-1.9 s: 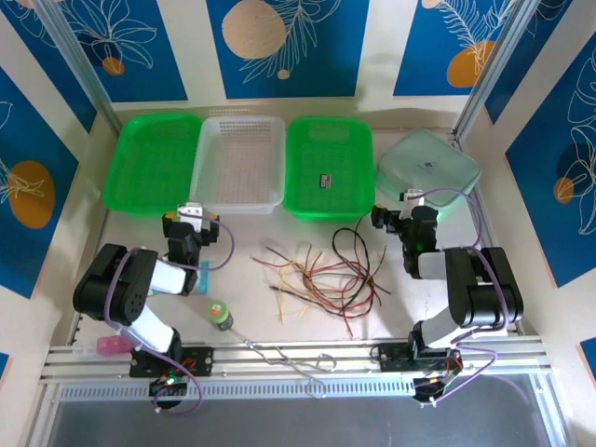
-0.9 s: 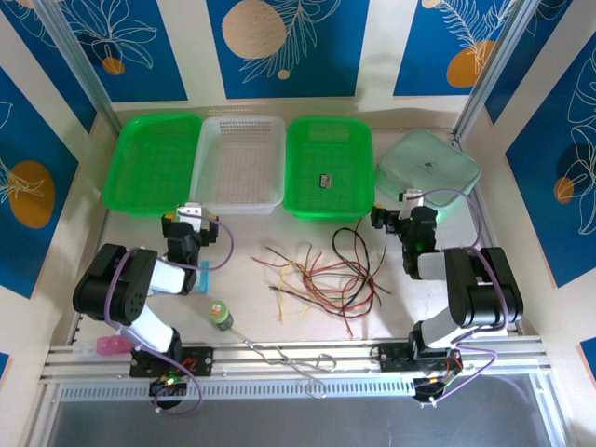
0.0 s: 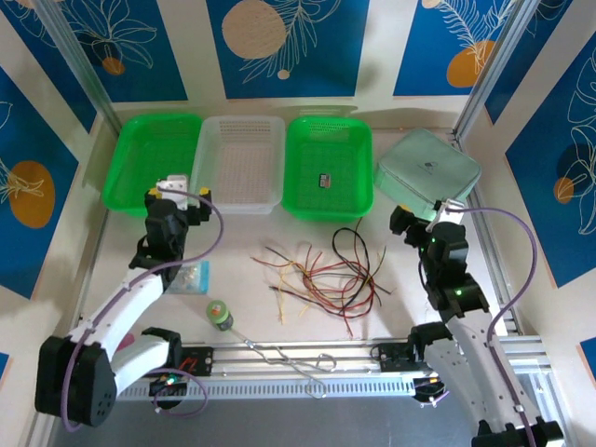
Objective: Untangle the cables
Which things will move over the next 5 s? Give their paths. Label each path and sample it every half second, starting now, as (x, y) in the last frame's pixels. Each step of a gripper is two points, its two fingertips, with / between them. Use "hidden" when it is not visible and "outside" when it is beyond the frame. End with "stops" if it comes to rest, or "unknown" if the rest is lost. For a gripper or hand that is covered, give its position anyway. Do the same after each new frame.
short yellow wire: (291, 284) (291, 284) (291, 284) (288, 284) (291, 270) (297, 236) (286, 207) (275, 192) (281, 200) (287, 207) (293, 202)
thin red wire: (307, 268) (307, 268) (307, 268) (307, 269) (310, 260) (315, 240) (307, 227) (295, 220) (296, 224) (289, 235) (278, 243)
long yellow wire: (331, 280) (331, 280) (331, 280) (330, 280) (332, 272) (337, 259) (334, 264) (324, 280) (320, 287) stops
thin black wire: (328, 271) (328, 271) (328, 271) (327, 272) (330, 265) (341, 256) (344, 261) (336, 272) stops
robot's left gripper: (164, 190)/(201, 190) (184, 230)/(217, 228) (194, 245)/(224, 243) (199, 248)/(227, 244) (202, 243)/(228, 240) (223, 206)/(245, 211) (229, 206)/(251, 212) (228, 201)/(250, 207) (243, 181)/(263, 186) (261, 163)/(275, 165) (262, 163)/(280, 166)
robot's right gripper: (404, 208)/(439, 218) (321, 263)/(347, 267) (281, 270)/(297, 275) (272, 275)/(283, 279) (277, 264)/(277, 264) (293, 224)/(293, 224) (270, 194)/(270, 194) (257, 170)/(257, 170) (270, 191)/(270, 191) (270, 202)/(270, 202) (278, 195)/(278, 195)

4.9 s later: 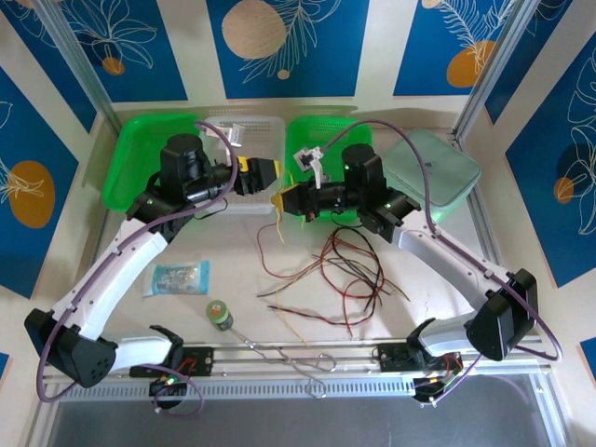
short yellow wire: (290, 205) (306, 191) (319, 192) (331, 192) (338, 196) (341, 197) (346, 196) (350, 197) (346, 193) (346, 185) (347, 183)
thin red wire: (278, 242) (274, 247) (274, 247) (275, 248) (275, 242) (271, 222) (264, 191) (238, 129) (169, 101) (156, 132) (162, 167)
robot's left gripper: (263, 163)/(280, 166) (246, 190)/(268, 194) (235, 243)/(259, 244) (241, 252)/(259, 252) (254, 247)/(254, 247) (253, 221)/(253, 221) (246, 182)/(246, 182) (212, 112)/(212, 112) (138, 75)/(139, 75) (129, 108)/(130, 108) (165, 179)/(165, 179)
robot's right gripper: (274, 199)/(274, 199) (292, 187)/(292, 187) (307, 188)/(307, 188) (315, 187)/(315, 187) (323, 191)/(323, 191) (326, 191)/(327, 191) (332, 189)/(332, 188) (337, 190)/(338, 190) (332, 186)/(332, 186) (333, 178)/(333, 178) (333, 172)/(334, 172)

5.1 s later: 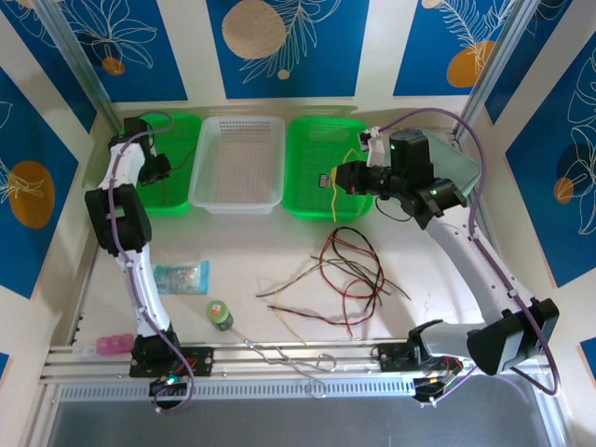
short yellow wire: (347, 183) (313, 172) (279, 161) (262, 166) (249, 175) stops
long yellow wire: (320, 287) (320, 287) (320, 287) (320, 287) (320, 287) (320, 287) (320, 287) (319, 283) (318, 278) (322, 270) (334, 256)
thin black wire: (333, 276) (333, 276) (333, 276) (333, 276) (333, 276) (333, 276) (333, 276) (333, 272) (333, 269) (335, 262) (343, 249)
robot's left gripper: (162, 180)/(163, 179) (138, 163)/(163, 152) (142, 160)/(172, 150) (168, 195)/(197, 187) (166, 196)/(195, 187) (189, 221)/(218, 217) (205, 232)/(233, 229) (203, 231)/(232, 229) (200, 231)/(228, 229) (213, 212)/(238, 210) (266, 212)/(286, 216)
robot's right gripper: (335, 173)/(335, 173) (320, 169)/(320, 169) (265, 144)/(265, 144) (239, 166)/(241, 166) (233, 162)/(251, 163) (270, 210)/(291, 208) (288, 286)/(307, 288) (270, 292)/(281, 295) (271, 288)/(271, 288) (285, 243)/(286, 243) (308, 210)/(308, 210)

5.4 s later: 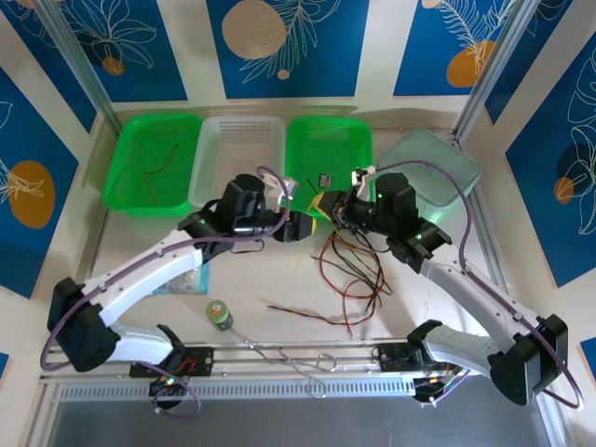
long yellow wire: (343, 245) (339, 246) (335, 246) (331, 244) (329, 241) (329, 238) (328, 237) (328, 238) (330, 241) (332, 247) (333, 249)
thin black wire: (348, 238) (343, 244) (339, 245) (335, 245) (335, 243) (335, 242) (334, 240) (335, 242) (336, 245) (337, 251) (337, 253)
robot's left gripper: (303, 221)/(314, 225) (306, 228)/(306, 228) (302, 219)/(302, 219) (280, 208)/(280, 208) (284, 203)/(284, 203) (289, 198)/(289, 199) (291, 200)/(291, 200) (291, 200)/(291, 200) (292, 211)/(292, 211) (304, 210)/(304, 210) (308, 212)/(308, 212)
robot's right gripper: (316, 201)/(316, 201) (328, 202)/(339, 215) (351, 218)/(370, 216) (354, 201)/(372, 195) (327, 205)/(340, 194) (302, 239)/(313, 217) (298, 220)/(310, 198) (306, 211)/(317, 193) (333, 180)/(344, 165) (327, 199)/(332, 190) (316, 210)/(318, 200)

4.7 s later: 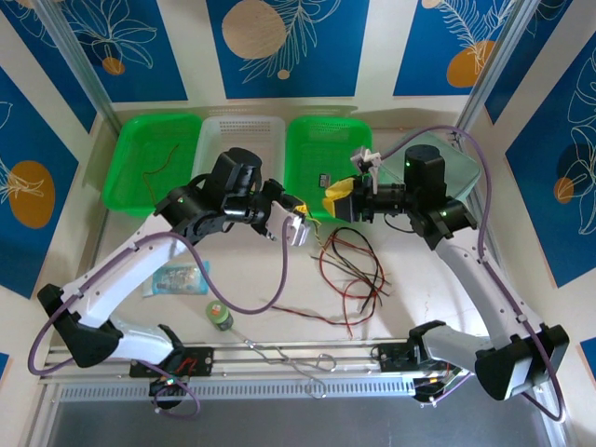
long yellow wire: (333, 249) (333, 249) (334, 247) (338, 236) (336, 206) (311, 156) (298, 154) (284, 153) (252, 155) (220, 157) (210, 165)
thin black wire: (337, 253) (337, 253) (339, 251) (348, 242) (348, 207) (342, 155) (353, 153) (365, 151) (371, 154) (376, 157) (384, 162)
robot's left gripper: (306, 212)/(306, 212) (309, 212)/(309, 212) (308, 212)/(308, 212) (307, 209)/(307, 209) (304, 170)/(304, 170) (288, 131)/(288, 131) (252, 134)/(253, 134) (205, 136)/(205, 136) (170, 146)/(170, 146) (139, 159)/(139, 159) (124, 162)/(125, 162)
robot's right gripper: (323, 202)/(327, 193) (312, 211)/(314, 202) (308, 211)/(309, 206) (318, 198)/(318, 198) (356, 155)/(357, 155) (412, 111)/(412, 111) (426, 114)/(426, 113) (459, 125)/(459, 125) (482, 134)/(482, 134) (509, 144)/(509, 144) (516, 147)/(516, 148)

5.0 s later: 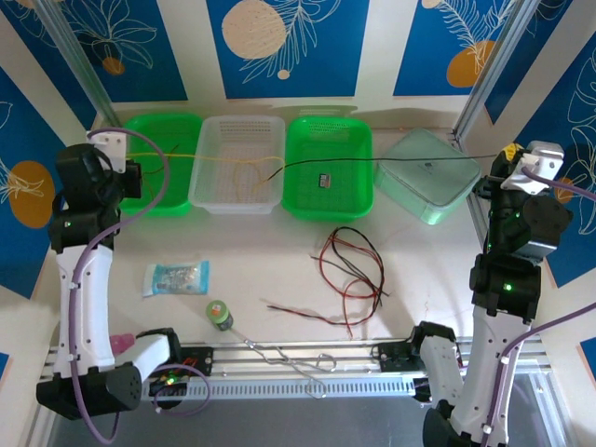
long yellow wire: (210, 165) (140, 171) (158, 155) (148, 156) (151, 162) (151, 162) (152, 161) (162, 135) (175, 104) (188, 73) (224, 138)
thin black wire: (384, 162) (485, 203) (434, 186) (423, 148) (360, 118) (333, 143) (317, 164) (314, 168) stops
robot's left gripper: (125, 162)/(125, 162) (117, 160)/(118, 160) (127, 152)/(128, 152) (127, 145)/(128, 145) (129, 147)/(130, 147) (129, 149)/(129, 149) (129, 147)/(129, 147) (127, 144)/(127, 144) (98, 74)/(99, 74) (152, 34)/(152, 34) (212, 110)/(212, 110)
robot's right gripper: (516, 147)/(516, 147) (520, 151)/(520, 151) (514, 126)/(514, 126) (452, 69)/(453, 69) (402, 12)/(402, 12) (333, 99)/(334, 99) (334, 171)/(334, 171) (329, 156)/(351, 156) (337, 146)/(361, 146) (353, 154)/(377, 155) (368, 151)/(393, 152)

